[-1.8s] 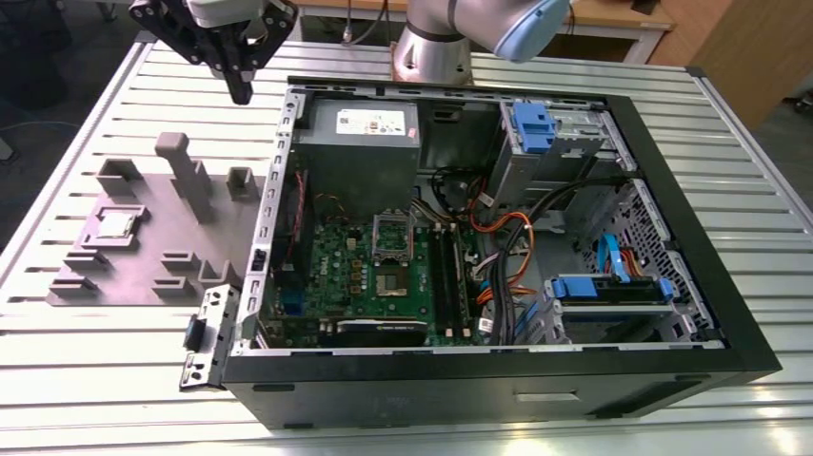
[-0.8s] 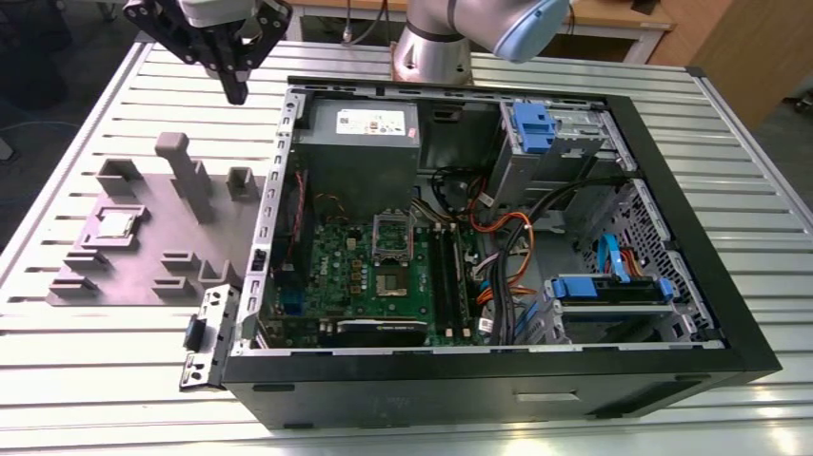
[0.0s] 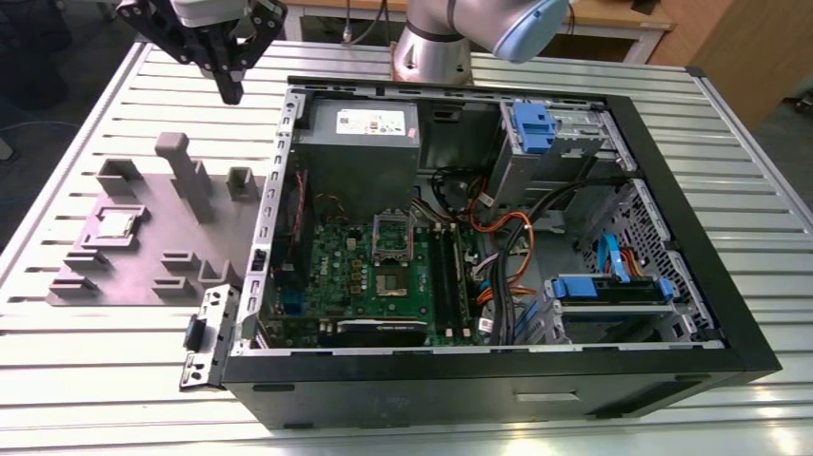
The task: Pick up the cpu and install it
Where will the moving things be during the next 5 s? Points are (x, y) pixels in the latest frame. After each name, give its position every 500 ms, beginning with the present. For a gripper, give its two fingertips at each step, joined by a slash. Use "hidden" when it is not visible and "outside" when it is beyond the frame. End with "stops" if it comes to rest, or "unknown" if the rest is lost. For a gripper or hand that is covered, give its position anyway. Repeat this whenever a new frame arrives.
gripper: (238, 105)/(238, 105) (235, 105)/(235, 105) (233, 105)/(232, 105) (230, 105)/(229, 105) (227, 105)/(227, 105) (224, 105)/(224, 105) (221, 105)/(220, 105) (218, 105)/(217, 105) (214, 105)/(214, 105) stops

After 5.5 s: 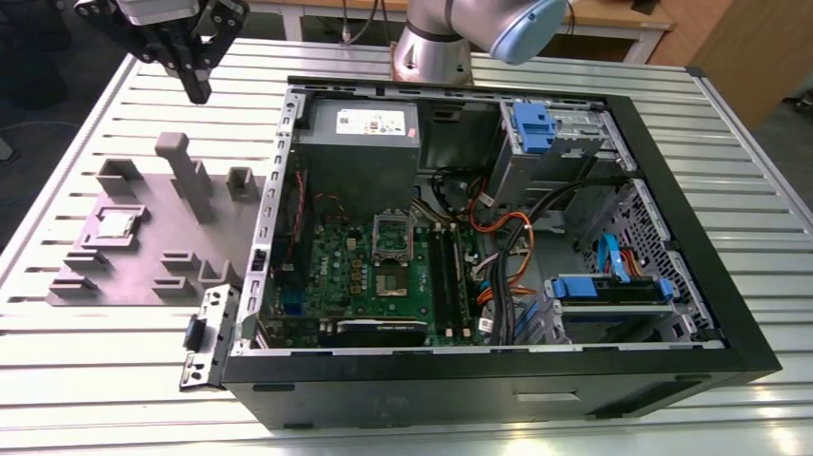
gripper: (205, 105)/(205, 105) (203, 105)/(203, 105) (201, 105)/(200, 105) (199, 105)/(198, 105) (197, 105)/(196, 105) (193, 105)/(193, 105) (189, 105)/(188, 105) (185, 105)/(185, 105) stops

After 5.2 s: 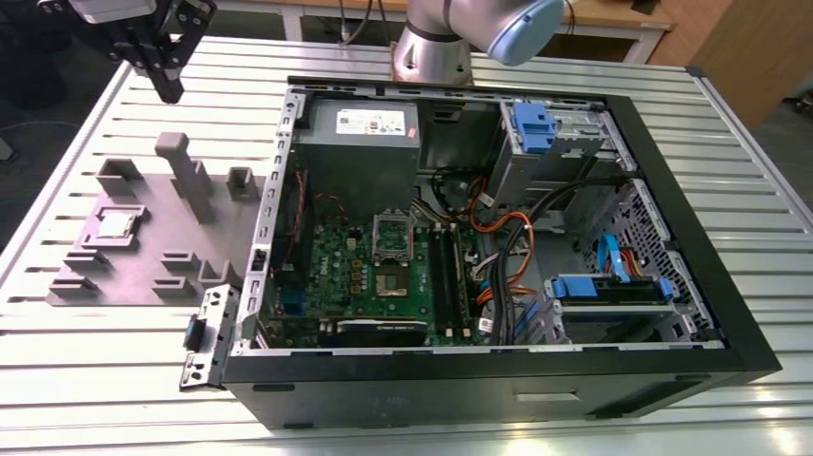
gripper: (178, 105)/(177, 105) (174, 105)/(174, 105) (171, 105)/(170, 105) (168, 105)/(167, 105) (165, 105)/(164, 105) (162, 105)/(161, 105) (159, 105)/(158, 105) (156, 105)/(155, 105) (153, 105)/(152, 105) (150, 105)/(149, 105) (145, 105)/(144, 105)

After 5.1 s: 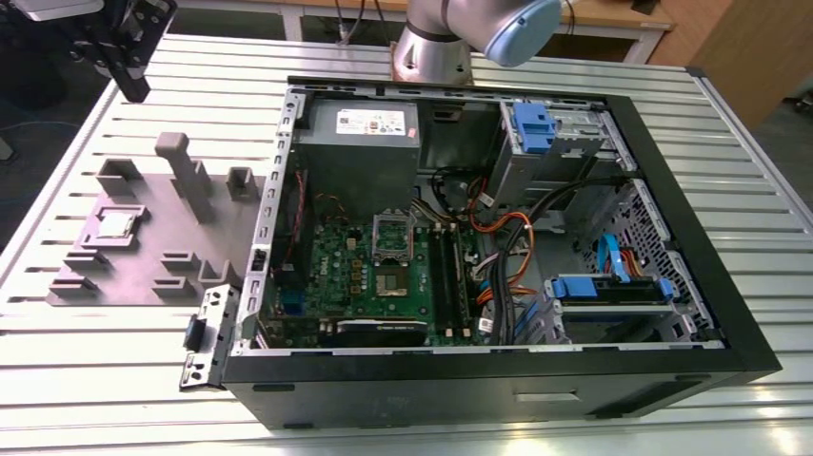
gripper: (144, 105)/(143, 105) (140, 105)/(139, 105) (136, 105)/(136, 105) (133, 105)/(132, 105) (131, 105)/(130, 105) (130, 105)/(130, 105) (129, 105)/(128, 105) (128, 105)/(127, 105) (128, 105)/(127, 105) (126, 105)/(126, 105) (119, 105)/(118, 105)

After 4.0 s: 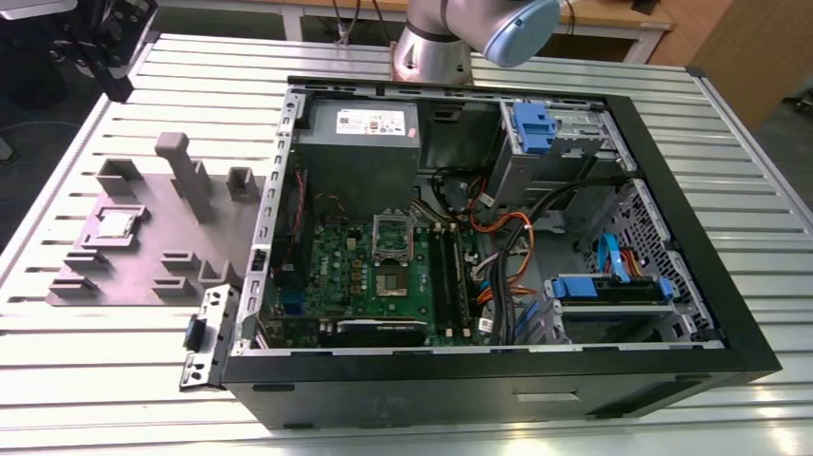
gripper: (128, 105)/(127, 105) (126, 105)/(126, 105) (119, 105)/(118, 105) (102, 106)/(102, 106) (86, 108)/(85, 108) (71, 113)/(70, 113) (64, 120)/(63, 120) (57, 126)/(56, 126) (50, 128)/(50, 128) stops

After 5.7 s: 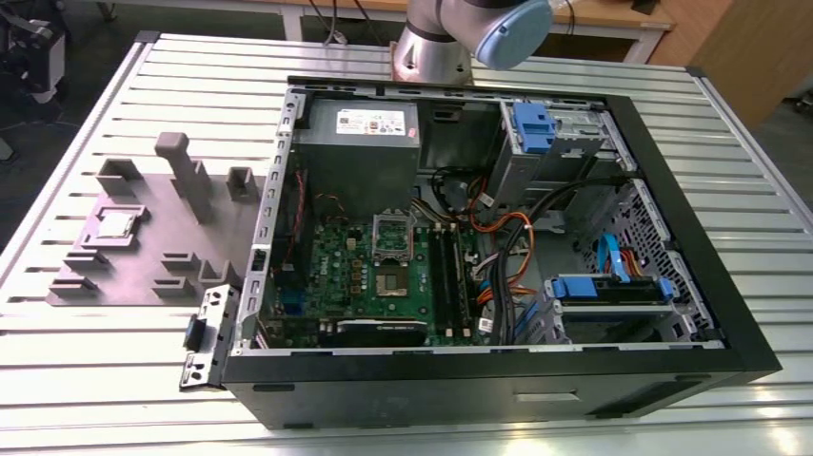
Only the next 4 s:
gripper: (58, 128)/(41, 128) (67, 128)/(32, 126) (75, 130)/(24, 128) (76, 131)/(25, 130) (76, 131)/(25, 130) (76, 131)/(25, 130) (77, 133)/(26, 132) (79, 137)/(28, 137) (80, 141)/(29, 141)

